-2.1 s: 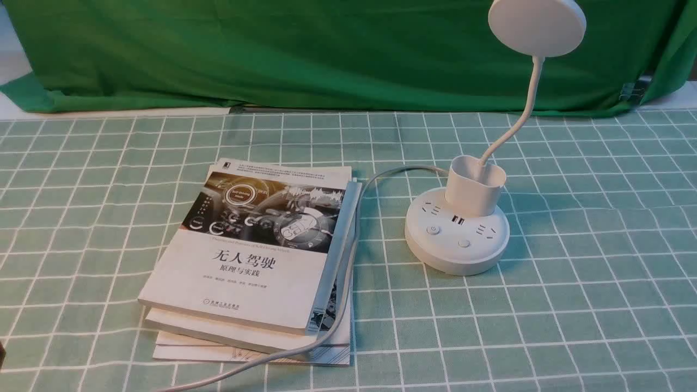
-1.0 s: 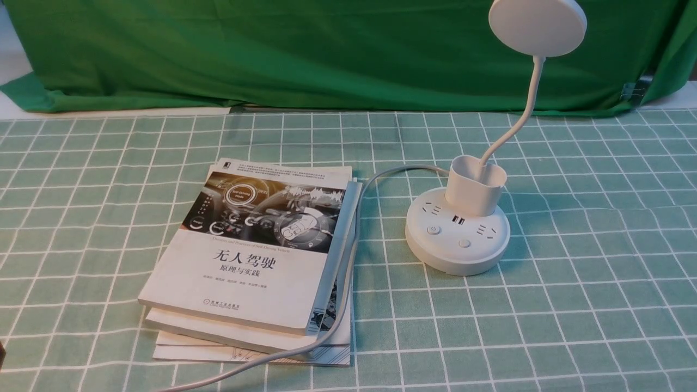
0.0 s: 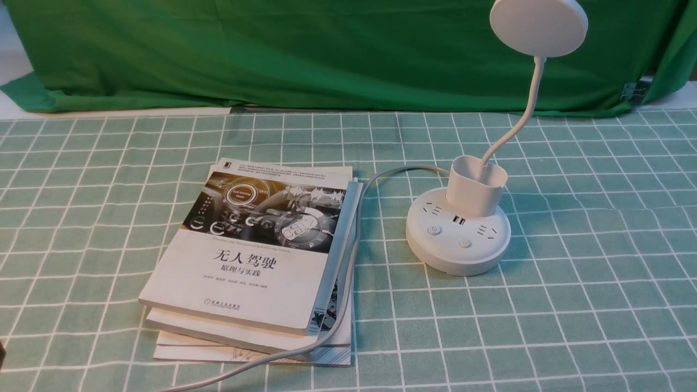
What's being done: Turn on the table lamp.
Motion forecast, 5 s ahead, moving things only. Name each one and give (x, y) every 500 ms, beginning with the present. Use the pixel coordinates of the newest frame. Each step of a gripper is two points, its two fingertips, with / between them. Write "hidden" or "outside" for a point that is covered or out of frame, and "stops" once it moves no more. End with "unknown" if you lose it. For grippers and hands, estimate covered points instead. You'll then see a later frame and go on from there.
robot's right gripper: outside outside (548, 256)/(550, 255) (525, 220)/(527, 220) (482, 233)/(484, 232) (475, 233)/(477, 232) (471, 237)/(473, 237) (470, 233)/(472, 232) (470, 232)/(472, 231) (468, 233)/(470, 233) (457, 233)/(459, 232)

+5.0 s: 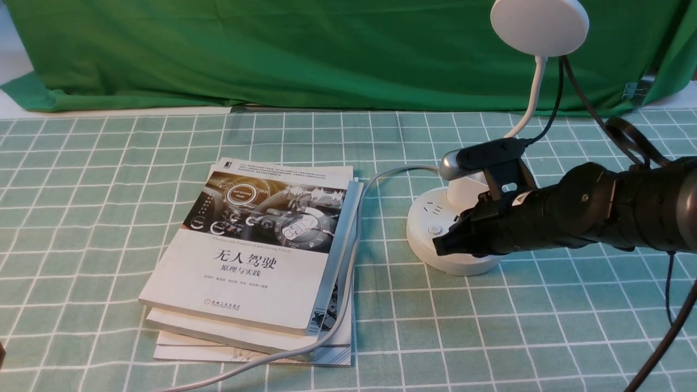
robot's right gripper: (457, 233)/(459, 232) (472, 216)/(475, 215) (466, 235)/(469, 234) (466, 239)/(468, 238) (467, 236)/(469, 235) (490, 208)/(493, 207) (659, 204)/(663, 202) outside outside outside outside

